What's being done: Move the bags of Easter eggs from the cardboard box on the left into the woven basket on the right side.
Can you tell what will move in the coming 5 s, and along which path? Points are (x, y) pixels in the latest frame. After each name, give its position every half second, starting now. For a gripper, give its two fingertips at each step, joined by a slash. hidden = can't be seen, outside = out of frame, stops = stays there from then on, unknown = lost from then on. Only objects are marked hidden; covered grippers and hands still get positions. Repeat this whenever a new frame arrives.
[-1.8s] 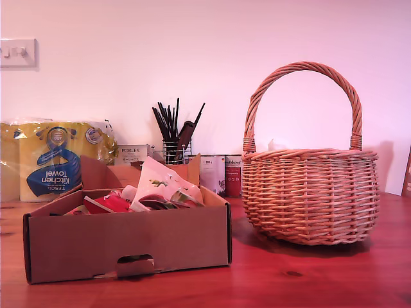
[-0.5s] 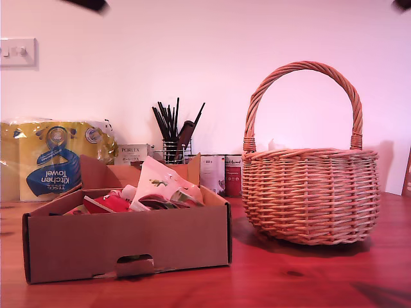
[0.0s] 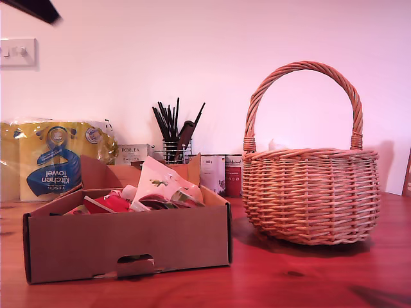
pink and clear bag of Easter eggs: (169, 187) (169, 187) (169, 187) (170, 188) (173, 189) (177, 168) (187, 114) (260, 67) (300, 73) (307, 123) hidden
white and pink bag of Easter eggs: (157, 210) (157, 210) (157, 210) (157, 210) (158, 211) (155, 200) (145, 179) (154, 203) (157, 209) stops
left gripper: (54, 24)/(60, 18) (139, 127)/(145, 122) (159, 160)/(163, 153) (174, 182)/(173, 177) (183, 197)/(178, 193) (189, 190)/(187, 184) (193, 130)/(196, 123) (264, 75)/(267, 68) (300, 84)/(306, 78) (300, 117)/(319, 109) (285, 89)/(299, 83)
right gripper: outside (367, 7)/(374, 16) (367, 7)/(374, 16) (367, 7)/(374, 16) (367, 7)/(374, 16) (367, 8)/(375, 17) (369, 10)/(377, 19) (378, 12)/(386, 21) (389, 8)/(398, 17) (393, 5)/(403, 15) (393, 5)/(403, 15)

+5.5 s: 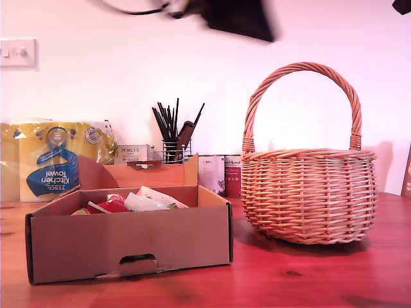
white and pink bag of Easter eggs: (157, 209) (157, 209) (157, 209) (157, 209) (157, 209) (161, 208) (168, 207) (172, 207) (179, 153) (236, 81) (314, 61)
left gripper: (270, 42)/(275, 38) (147, 78)/(153, 72) (121, 126)/(155, 109) (129, 157)/(168, 144) (136, 189)/(180, 179) (145, 212)/(198, 206) (158, 220)/(210, 219) (175, 224)/(200, 221) (183, 160)/(197, 156) (238, 79)/(250, 72) (317, 60)/(327, 53)

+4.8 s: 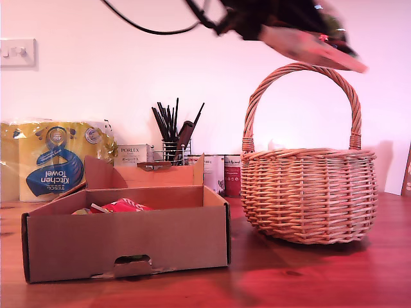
white and pink bag of Easter eggs: (315, 40) (313, 93) (315, 137) (318, 162) stops
red Maltesers bag: (126, 216) (126, 216) (126, 216) (126, 216) (126, 216) (126, 216) (126, 216) (126, 216) (131, 217) (138, 218) (149, 223)
left gripper: (319, 38)/(328, 31) (314, 92)/(325, 87) (305, 96)/(325, 99) (286, 76)/(306, 81) (244, 58)/(251, 53) (162, 99)/(170, 95) (111, 135)/(131, 128) (105, 176)/(151, 161) (116, 195)/(168, 181) (132, 209)/(185, 198) (144, 225)/(194, 216)

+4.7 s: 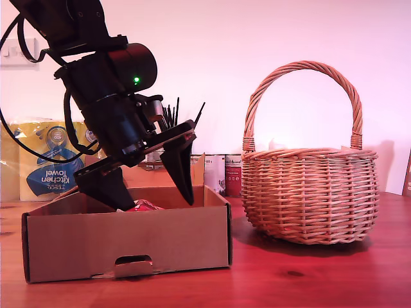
red Maltesers bag: (141, 219) (154, 226) (166, 216) (176, 199) (181, 160) (207, 104) (283, 38) (300, 66) (302, 110) (298, 118) (297, 122)
cardboard box: (130, 222) (134, 223) (138, 223) (142, 223) stops
left gripper: (138, 214)/(191, 205) (147, 232)/(196, 224) (167, 221)/(196, 216) (184, 198)/(194, 196) (185, 150)/(194, 148) (205, 92)/(214, 89) (277, 30)/(284, 25) (295, 67)/(302, 62) (298, 118)/(305, 113) (295, 129)/(303, 123) (294, 131)/(303, 123)

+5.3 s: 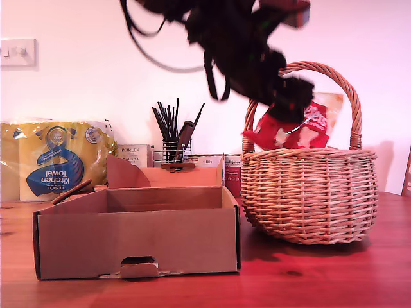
red Maltesers bag: (297, 121) (299, 119) (299, 119) (297, 125) (292, 151) stops
left gripper: (294, 123)/(304, 114) (288, 137)/(293, 131) (244, 96)/(256, 96) (219, 108)/(223, 105) (196, 109)/(201, 105) (177, 108)/(182, 105) (135, 133)/(139, 130) (113, 166)/(123, 151) (114, 173)/(124, 150) (115, 189)/(126, 165) (105, 219)/(122, 195)
right gripper: outside outside outside (296, 72)/(300, 77) (290, 123)/(294, 126) (311, 68)/(315, 72) outside outside outside outside outside

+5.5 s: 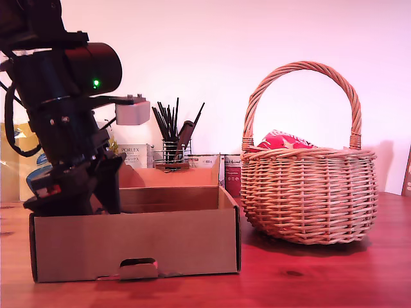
cardboard box: (139, 224) (139, 224) (138, 224) (138, 223) (138, 222) (139, 221) (139, 221) (144, 219) (148, 218) stops
dark blue bag: (122, 228) (127, 226) (132, 223) hidden hidden hidden hidden hidden hidden hidden (136, 219)
left gripper: (96, 249)/(118, 225) (102, 246)/(118, 229) (108, 243)/(118, 233) (116, 230)/(123, 224) (125, 211)/(132, 207) (135, 192)/(140, 189) (133, 192)/(140, 185) (125, 223)/(135, 209) (123, 242)/(133, 228) (125, 241)/(134, 231) (128, 240)/(134, 234)

